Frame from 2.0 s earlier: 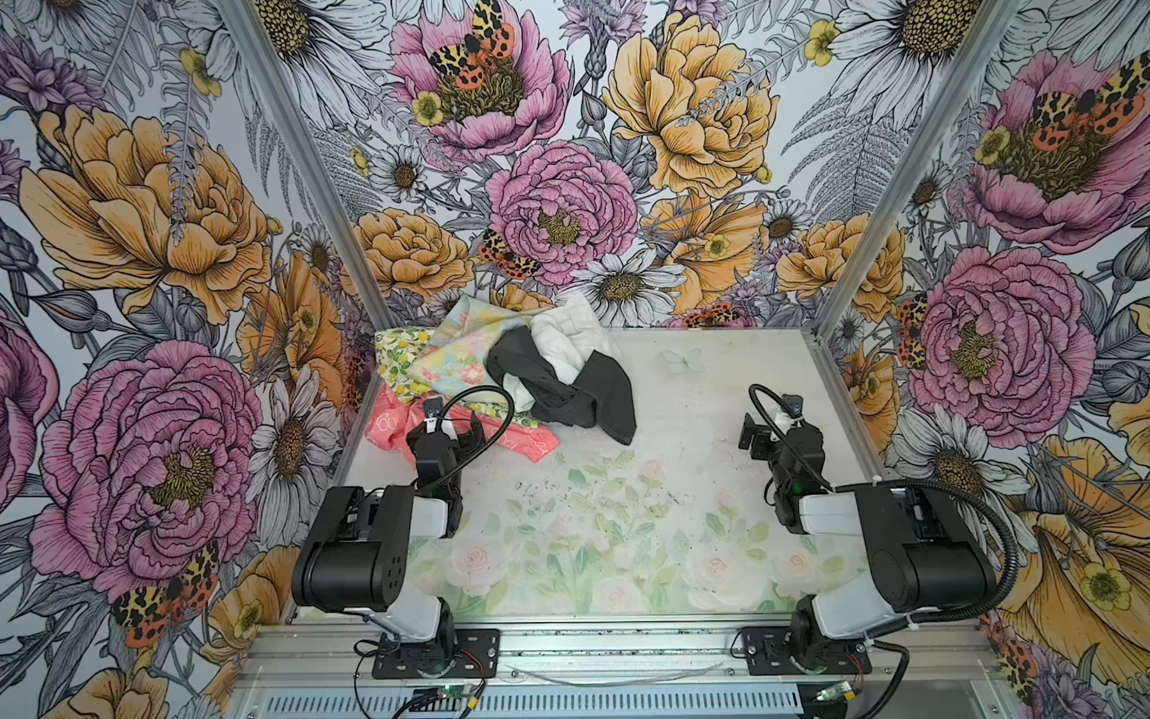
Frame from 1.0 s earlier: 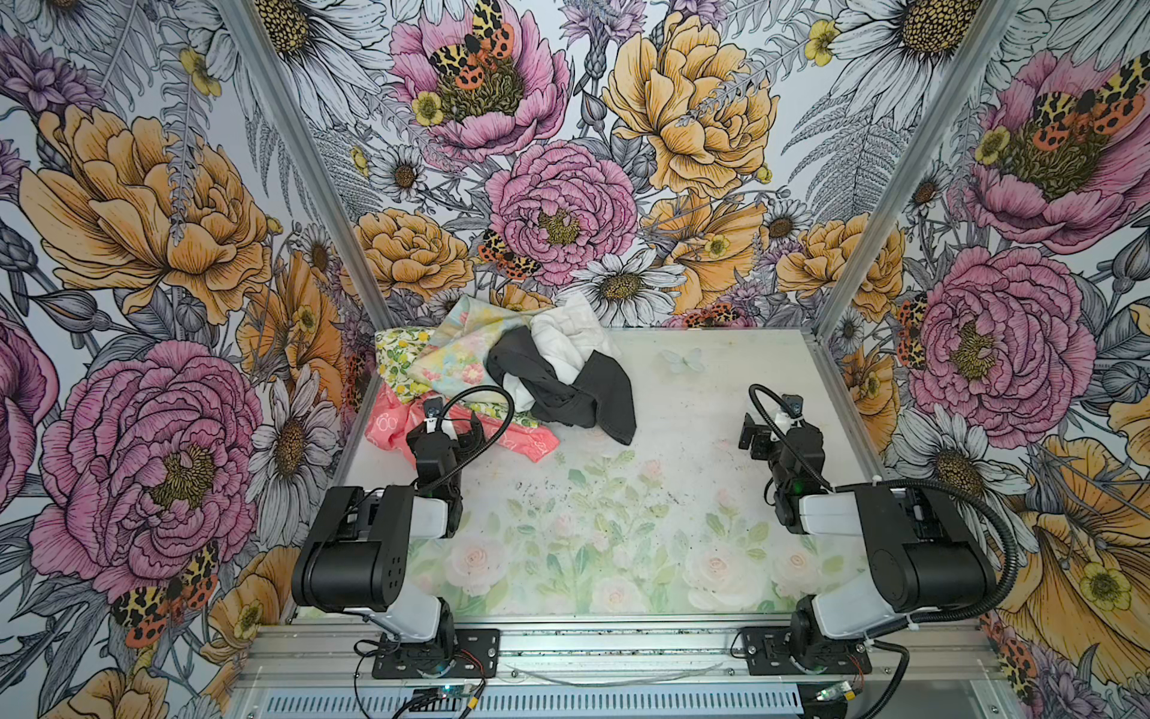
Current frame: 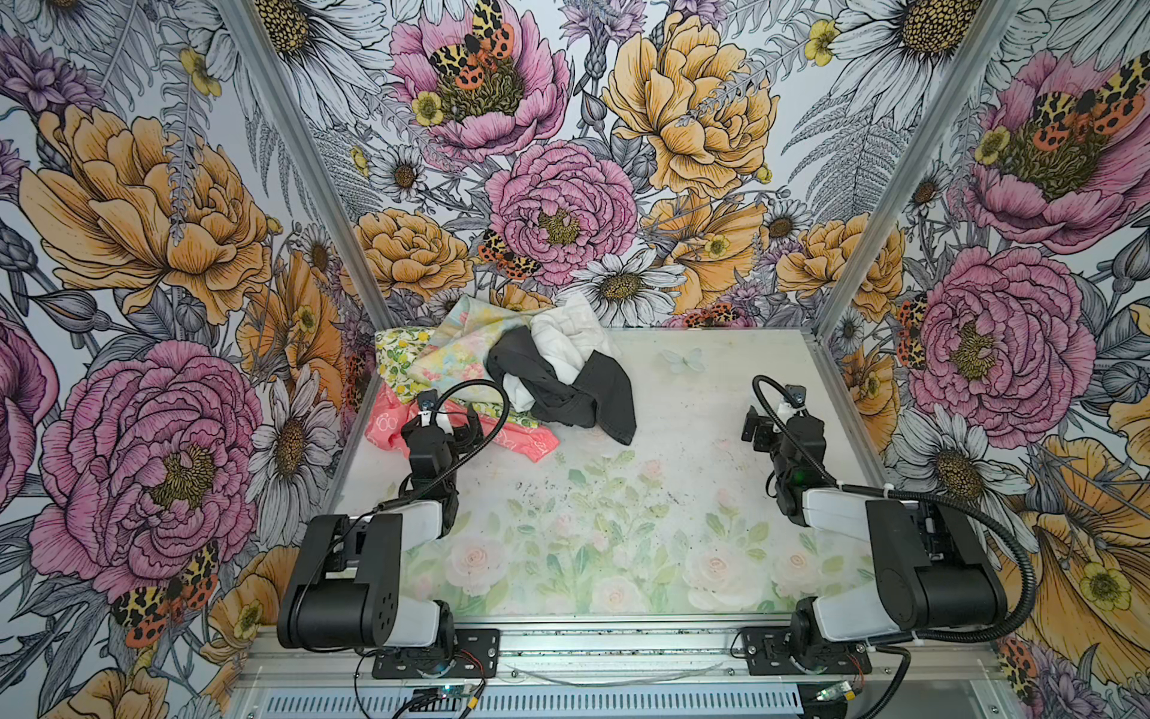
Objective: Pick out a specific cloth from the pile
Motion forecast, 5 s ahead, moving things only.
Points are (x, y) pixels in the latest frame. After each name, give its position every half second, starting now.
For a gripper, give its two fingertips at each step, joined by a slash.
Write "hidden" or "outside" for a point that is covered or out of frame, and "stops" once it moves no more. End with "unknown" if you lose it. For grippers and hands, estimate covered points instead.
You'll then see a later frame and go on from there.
pink patterned cloth: (449, 424) (449, 424) (449, 424) (449, 424) (449, 424) (453, 424) (453, 423) (446, 410) (432, 386) (486, 351) (531, 346)
yellow-green lemon print cloth: (428, 374) (428, 374) (428, 374) (428, 374) (428, 374) (429, 372) (435, 372) (444, 376) (456, 384) (446, 402) (447, 406)
robot's left gripper: (424, 414)/(470, 406) (419, 411)/(465, 397) (433, 444)/(467, 422) (430, 449)/(448, 419) (419, 448)/(434, 416) (420, 439)/(435, 410) (425, 419)/(427, 417) (426, 368)/(428, 366) (426, 319)/(429, 316) (485, 286)/(489, 284) (540, 286)/(544, 285)
robot's right gripper: (752, 409)/(799, 414) (746, 375)/(796, 379) (640, 382)/(677, 367) (614, 404)/(645, 383) (602, 410)/(631, 387) (603, 406)/(633, 384) (604, 405)/(636, 383) (610, 384)/(647, 362) (606, 357)/(644, 333) (582, 331)/(618, 301) (535, 370)/(566, 335)

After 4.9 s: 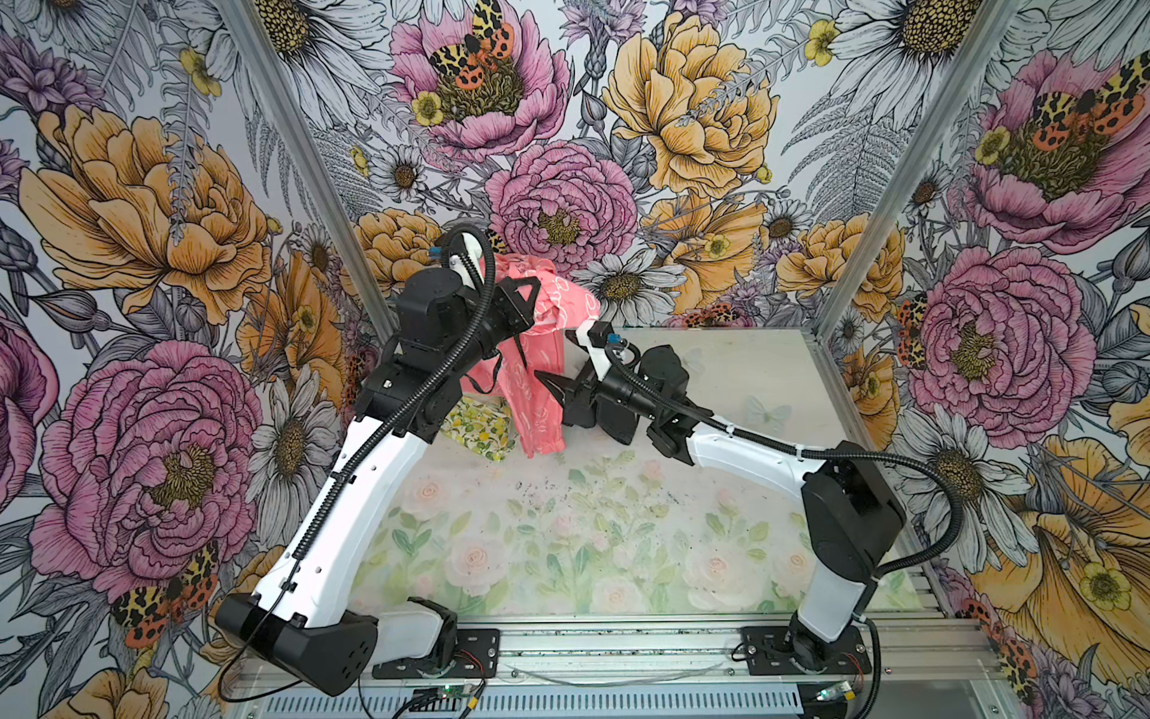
pink patterned cloth: (526, 345) (557, 352) (565, 353) (619, 332) (751, 298) (752, 347) (753, 397) stops
robot's left gripper: (533, 284)/(536, 282) (563, 306)/(566, 304) (568, 311)/(570, 309) (552, 335)/(577, 321) (535, 364)/(566, 352) (528, 377)/(561, 366) (501, 388)/(535, 374) (461, 393)/(496, 374) (442, 390)/(480, 368) (421, 414)/(462, 395) (425, 427)/(469, 417)
robot's right gripper: (538, 369)/(567, 333) (546, 327)/(587, 304) (567, 306)/(569, 304) (631, 272)/(634, 272) (782, 231)/(785, 232) (798, 303)/(801, 304) (775, 354)/(778, 356) (763, 360)/(783, 368) (775, 342)/(819, 360) (763, 404)/(810, 416) (755, 418)/(803, 425)

